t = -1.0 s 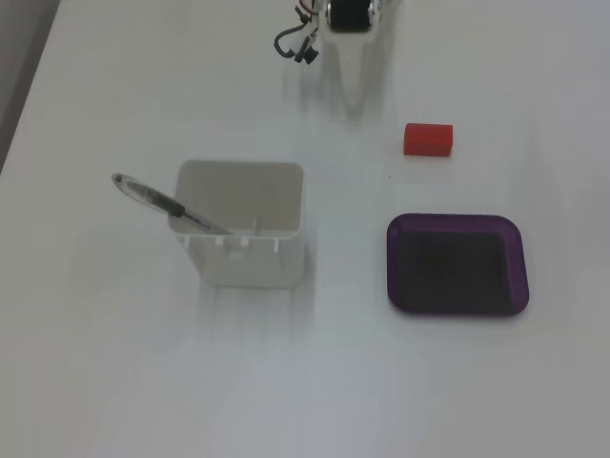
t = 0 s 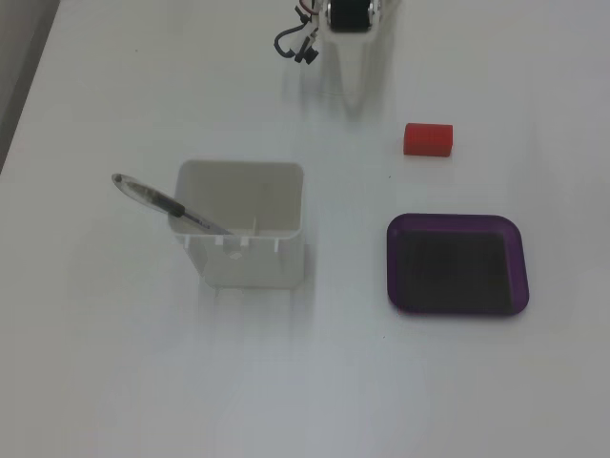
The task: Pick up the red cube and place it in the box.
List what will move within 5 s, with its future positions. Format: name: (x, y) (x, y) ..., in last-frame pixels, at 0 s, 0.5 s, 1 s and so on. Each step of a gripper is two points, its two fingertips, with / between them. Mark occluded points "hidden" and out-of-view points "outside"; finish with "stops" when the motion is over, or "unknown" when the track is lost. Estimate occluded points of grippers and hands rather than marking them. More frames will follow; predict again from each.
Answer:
red cube: (428, 139) (428, 139) (428, 139) (428, 140) (428, 141) (428, 142) (429, 138) (480, 128) (484, 180) (467, 233) (430, 228)
gripper: (351, 95)/(351, 95) (351, 97)/(351, 97) (364, 91)/(364, 93) (429, 96)/(425, 120) (427, 118)/(418, 153) (425, 125)/(417, 159) (425, 124)/(424, 131) (465, 122)/(467, 127) (529, 165)/(534, 168) (460, 230)/(463, 234) (423, 220)/(425, 225)

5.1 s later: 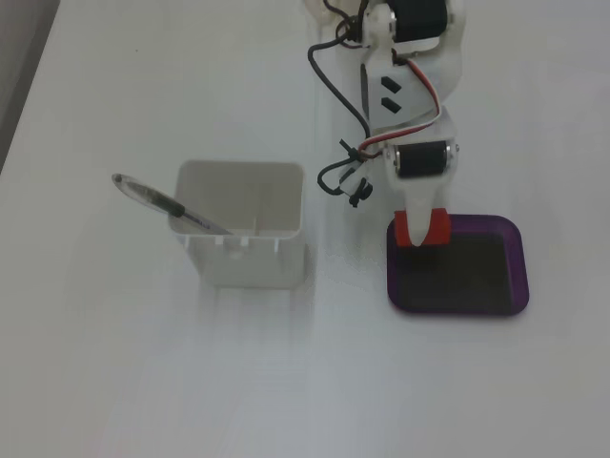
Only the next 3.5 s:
red cube: (422, 227) (437, 224) (449, 224) (447, 234) (445, 244) (444, 250) stops
gripper: (418, 219)/(420, 224) (420, 219)/(422, 224) (439, 215)/(441, 220) (442, 215)/(447, 226) (444, 160)/(454, 177) (402, 68)/(408, 80) (342, 80)/(337, 88) (342, 86)/(341, 90)

